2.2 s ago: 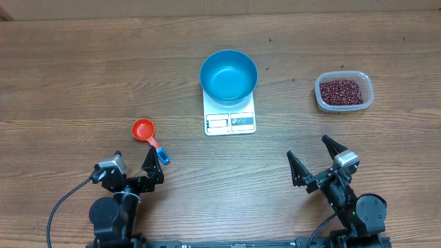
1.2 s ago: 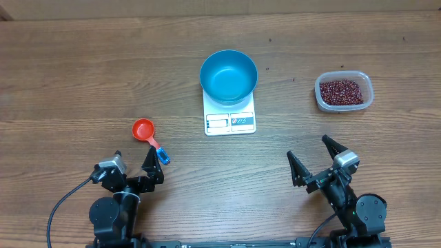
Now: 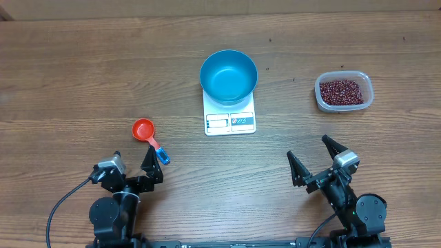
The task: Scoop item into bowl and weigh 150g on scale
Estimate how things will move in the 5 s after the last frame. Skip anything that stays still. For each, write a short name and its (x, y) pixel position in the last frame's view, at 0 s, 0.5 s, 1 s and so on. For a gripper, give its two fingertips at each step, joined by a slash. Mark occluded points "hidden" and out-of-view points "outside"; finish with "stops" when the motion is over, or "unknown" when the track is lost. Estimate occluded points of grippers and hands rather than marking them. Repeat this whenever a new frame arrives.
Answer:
red measuring scoop with blue handle: (149, 138) (149, 138) (149, 138) (149, 138) (149, 138) (149, 138) (149, 138) (149, 136) (157, 123) (189, 108) (232, 107)
robot's left gripper: (120, 152)/(152, 147) (123, 147)/(155, 143) (111, 129)/(145, 119) (131, 139)/(161, 128) (136, 144)/(162, 130) (142, 146)/(162, 133) (148, 144)/(156, 138) (150, 142)/(154, 139) (162, 130)/(165, 127) (194, 113)/(197, 110) (235, 113)/(237, 110)
robot's right gripper: (290, 152)/(322, 137) (290, 152)/(322, 137) (290, 152)/(322, 137) (290, 152)/(322, 137) (290, 152)/(322, 137) (290, 152)/(322, 137) (290, 152)/(322, 137) (290, 152)/(322, 137) (290, 152)/(322, 137) (293, 150)/(315, 141) (297, 148)/(303, 146)

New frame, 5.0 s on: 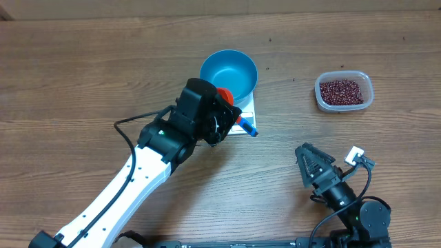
red measuring scoop with blue handle: (232, 107) (234, 107) (233, 107) (232, 107) (233, 107) (233, 107) (233, 107) (237, 109) (260, 113) (294, 112) (326, 115)
robot's left gripper: (235, 113)/(237, 110) (239, 114)/(241, 110) (239, 114)/(241, 110) (239, 114)/(241, 110) (239, 114)/(241, 111) (239, 114)/(241, 111) (239, 114)/(241, 110) (233, 125)/(255, 103) (225, 103)/(256, 104) (209, 114)/(245, 120) (235, 117)/(235, 117)
robot's right gripper: (297, 148)/(303, 146) (283, 148)/(299, 138) (239, 137)/(256, 122) (238, 123)/(247, 116) (239, 120)/(244, 116) (241, 121)/(243, 120) (242, 120)/(242, 120) (243, 123)/(243, 123) (272, 121)/(272, 121) (302, 122)/(302, 122) (338, 126)/(338, 126)

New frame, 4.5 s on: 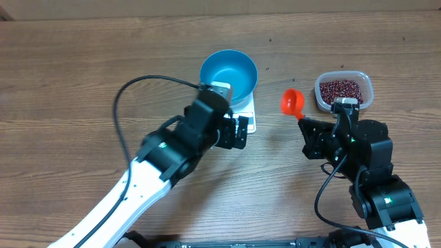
red measuring scoop with blue handle: (296, 112) (328, 116) (338, 117) (338, 117) (338, 117) (338, 117) (336, 120) (337, 116) (340, 109) stops
robot's left gripper: (210, 115)/(246, 121) (235, 117)/(235, 117) (235, 118)/(235, 118) (235, 118)/(235, 118) (237, 116)/(237, 116) (238, 112)/(238, 112) (219, 123)/(219, 123) (218, 123)/(218, 123) (233, 119)/(234, 119) stops
robot's right gripper: (303, 122)/(303, 122) (339, 126)/(339, 126) (339, 126)/(339, 126) (339, 126)/(339, 126) (339, 126)/(339, 126) (339, 126)/(339, 126) (337, 130)/(337, 130) (338, 127)/(338, 127) (340, 118)/(340, 118) stops

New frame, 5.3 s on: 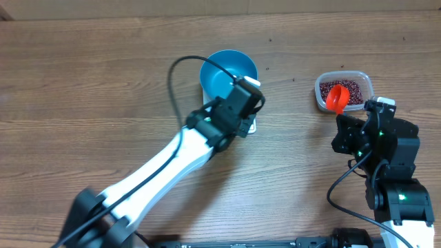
red measuring scoop with blue handle: (340, 108) (337, 110) (335, 111) (340, 107) (345, 103) hidden hidden (349, 94) (350, 95) stops
robot's left gripper: (236, 108)/(236, 108) (192, 113)/(218, 126) (191, 113)/(222, 128) stops
robot's right gripper: (340, 118)/(340, 118) (338, 121)/(338, 121) (335, 121)/(336, 121) (327, 124)/(327, 124) (358, 98)/(358, 98) (360, 88)/(360, 88) (349, 97)/(349, 97) (338, 102)/(338, 102) (344, 101)/(345, 101) stops

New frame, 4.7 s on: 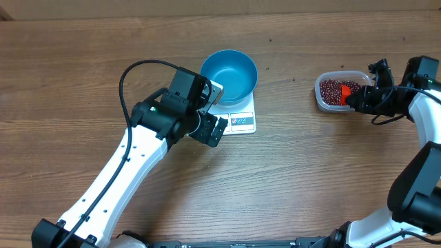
red measuring scoop with blue handle: (351, 97) (351, 98) (349, 99) (350, 97) (355, 95) (364, 94) (366, 83) (334, 72) (280, 70) (245, 74) (238, 74)
robot's right gripper: (346, 101)/(346, 101) (346, 101)/(346, 101) (348, 102)/(348, 102) (349, 102)/(349, 102) (357, 101)/(357, 101) (375, 101)/(375, 101) (379, 92)/(379, 92) (349, 82)/(349, 82) (294, 75)/(294, 75) (255, 82)/(255, 82) (251, 74)/(251, 74)

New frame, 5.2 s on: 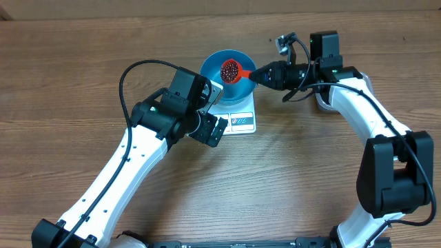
red measuring scoop with blue handle: (240, 73) (238, 73) (245, 67) (243, 69) (242, 70) (242, 71) (240, 74) (249, 69) (257, 64) (266, 59) hidden
robot's right gripper: (251, 77)/(251, 77) (250, 78)/(250, 78) (258, 72)/(258, 72) (254, 75)/(254, 75) (251, 77)/(251, 77) (248, 79)/(248, 79) (246, 81)/(246, 81) (246, 83)/(246, 83) (246, 87)/(246, 87) (277, 65)/(277, 65) (345, 85)/(345, 85)

